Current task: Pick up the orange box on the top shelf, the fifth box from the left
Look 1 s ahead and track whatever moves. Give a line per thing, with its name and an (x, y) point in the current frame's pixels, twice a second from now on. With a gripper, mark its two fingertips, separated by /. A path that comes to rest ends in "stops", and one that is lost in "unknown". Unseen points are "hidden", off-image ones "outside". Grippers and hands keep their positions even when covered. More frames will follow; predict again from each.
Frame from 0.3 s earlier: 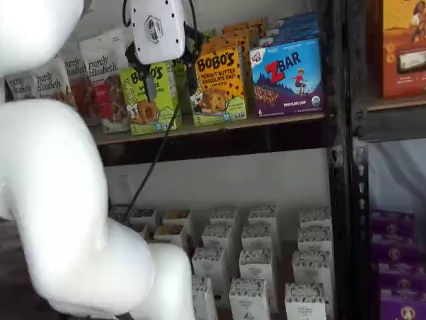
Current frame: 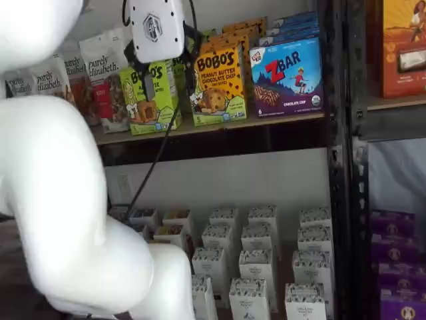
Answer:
gripper: (155, 97)/(193, 92) (158, 103)/(195, 99) (179, 100)/(213, 93)

